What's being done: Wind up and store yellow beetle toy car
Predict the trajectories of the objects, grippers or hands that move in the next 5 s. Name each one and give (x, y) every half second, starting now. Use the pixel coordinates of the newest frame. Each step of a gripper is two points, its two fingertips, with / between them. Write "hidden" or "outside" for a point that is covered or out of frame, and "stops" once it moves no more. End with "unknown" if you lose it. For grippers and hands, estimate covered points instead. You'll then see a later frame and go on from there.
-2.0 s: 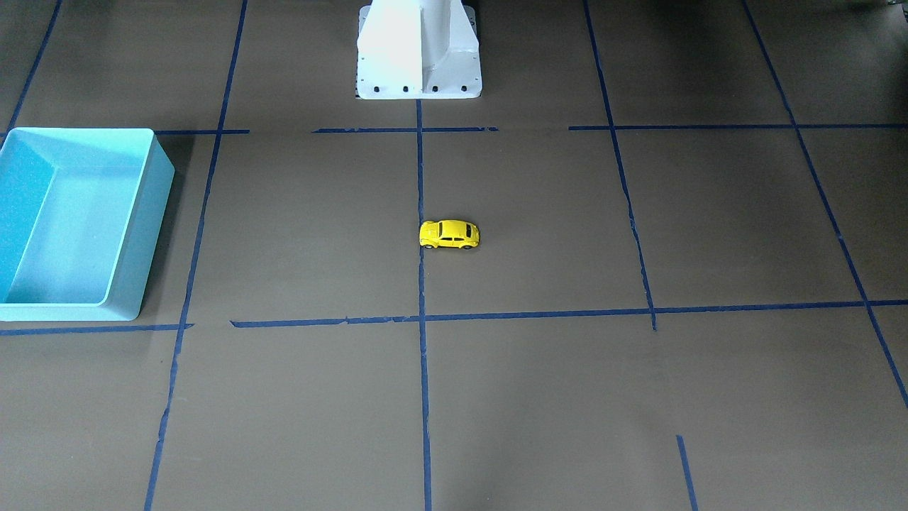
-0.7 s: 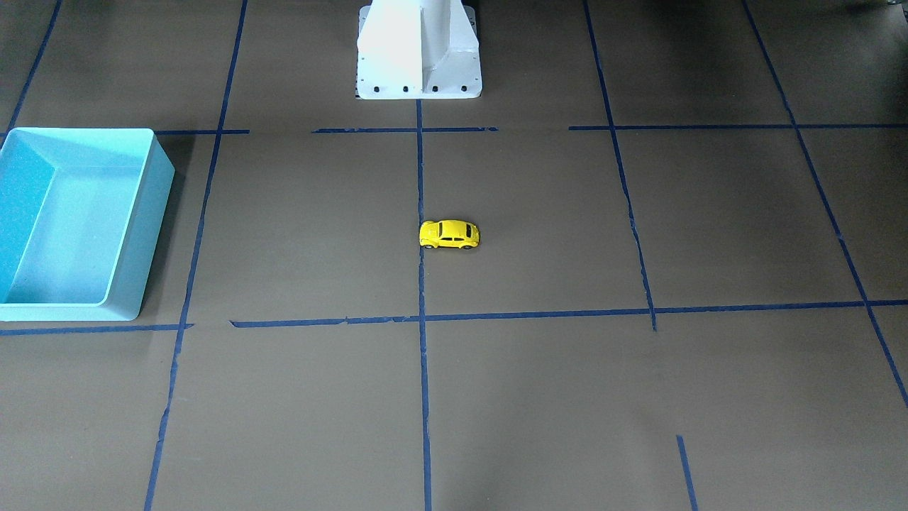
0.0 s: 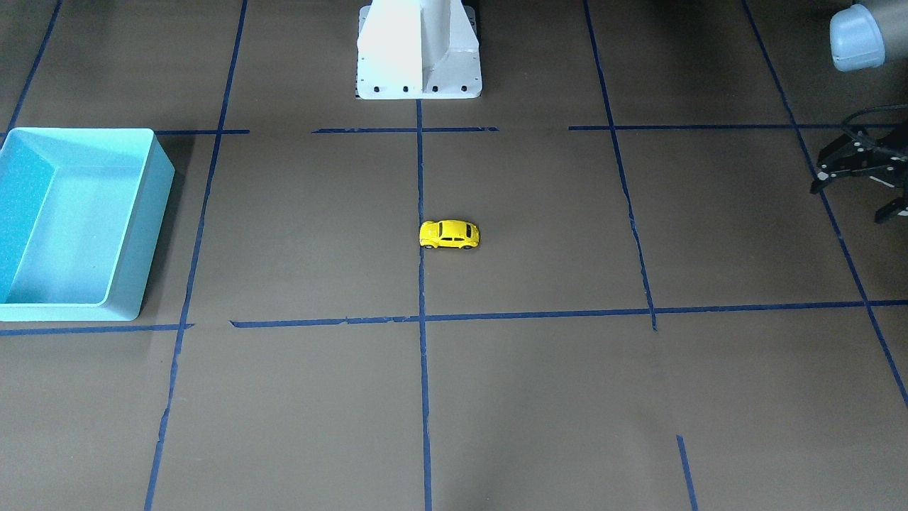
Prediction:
robot's left gripper: (872, 220)/(813, 193) (733, 230)/(686, 188) (556, 203)/(532, 153) (485, 182)/(466, 132) (458, 189)/(447, 139) (452, 210)/(450, 165) (452, 237)/(452, 193) (450, 254)/(451, 213) (449, 255)/(450, 214) (449, 251)/(450, 217) (444, 242)/(444, 221)

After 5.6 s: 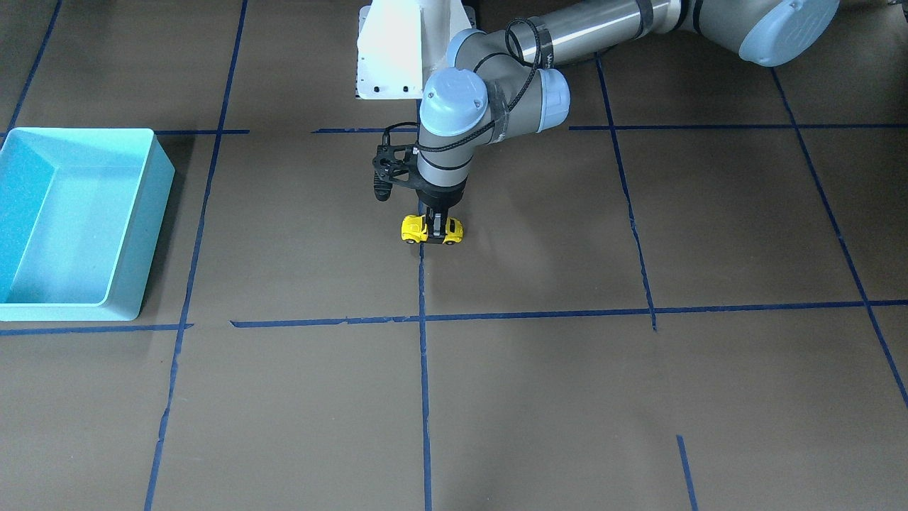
yellow beetle toy car: (431, 230) (430, 234) (433, 237) (436, 240) (440, 243) (446, 245) (453, 247) (461, 246) (469, 246) (477, 245) (478, 244)
robot's left gripper: (432, 240)/(432, 220) (429, 247)/(430, 227) (429, 250)/(431, 230) (432, 251)/(434, 231) (438, 254)/(439, 233) (444, 257)/(445, 236) (452, 258)/(452, 237) (460, 256)/(460, 236) (467, 256)/(467, 236) (477, 257)/(477, 236) (484, 255)/(484, 235)

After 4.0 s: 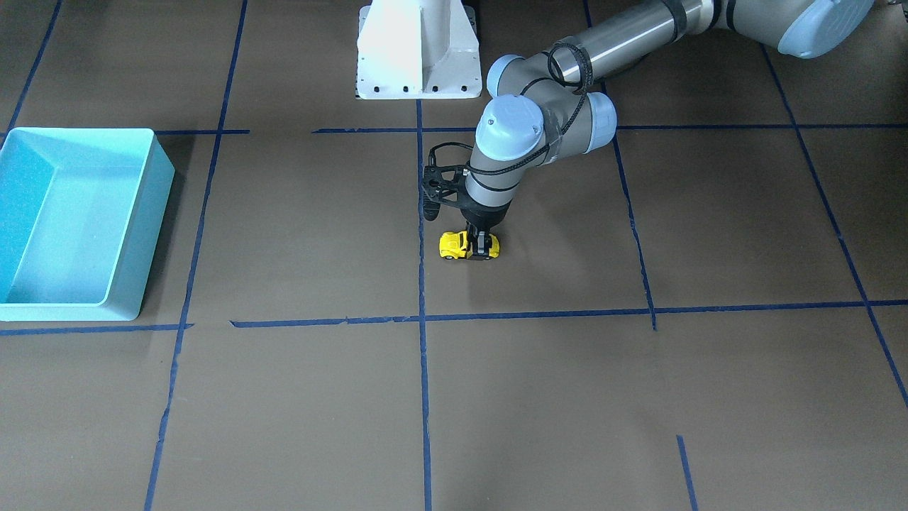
yellow beetle toy car: (470, 246) (478, 245) (475, 244) (448, 242) (421, 241) (377, 240) (288, 238) (200, 237) stops
robot's left gripper: (468, 257)/(468, 236) (478, 256)/(478, 236) (485, 255)/(485, 235) (488, 255)/(488, 235) (491, 259)/(490, 223) (492, 261)/(491, 219) (494, 262)/(492, 220) (545, 272)/(536, 228) (655, 300)/(627, 252) (776, 294)/(733, 249) (907, 262)/(852, 226)
robot's right gripper: outside outside outside outside outside outside outside outside outside outside (124, 155)/(62, 195)

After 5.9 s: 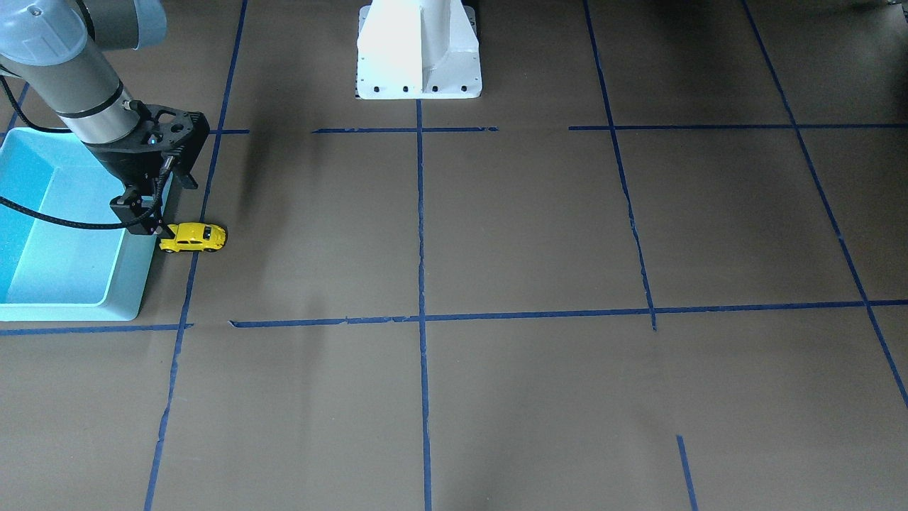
robot's right gripper: (193, 189)/(170, 234) (197, 189)/(184, 233) (204, 188)/(196, 233) (195, 196)/(186, 241) (191, 206)/(182, 251) (197, 218)/(188, 263) (203, 220)/(195, 265) (204, 218)/(197, 263) (199, 218)/(191, 262) (201, 230)/(197, 255) (189, 233)/(183, 255)

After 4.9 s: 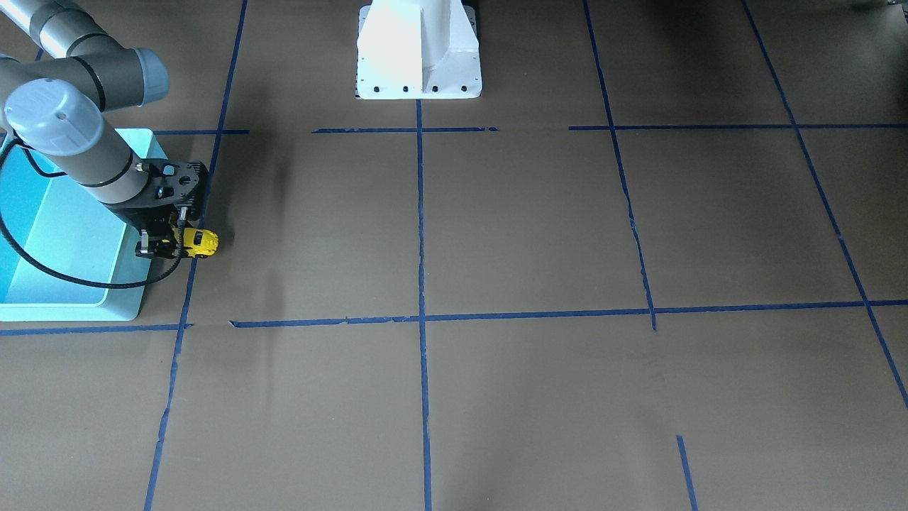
yellow beetle toy car: (186, 243) (156, 212) (120, 191) (72, 190) (24, 189) (44, 199) (67, 211) (90, 222) stops
robot's right gripper: (193, 234)/(189, 256) (170, 213)/(162, 237) (117, 169)/(104, 195) (41, 164)/(29, 189) (35, 191)/(26, 216) (90, 222)/(82, 245) (106, 220)/(99, 242) (102, 216)/(95, 238) (105, 202)/(89, 246) (105, 196)/(88, 242) (51, 193)/(16, 241)

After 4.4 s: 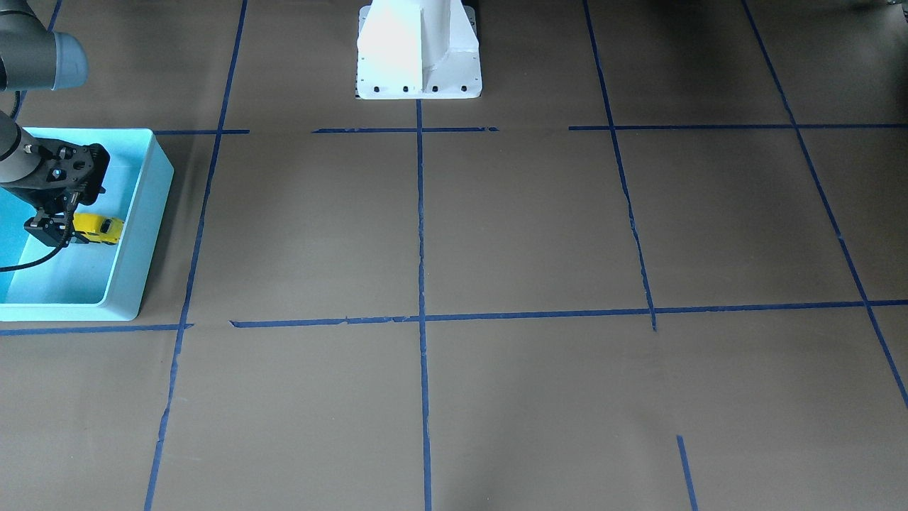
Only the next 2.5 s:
robot's right gripper: (107, 198)/(90, 243) (74, 194)/(47, 242) outside outside outside outside

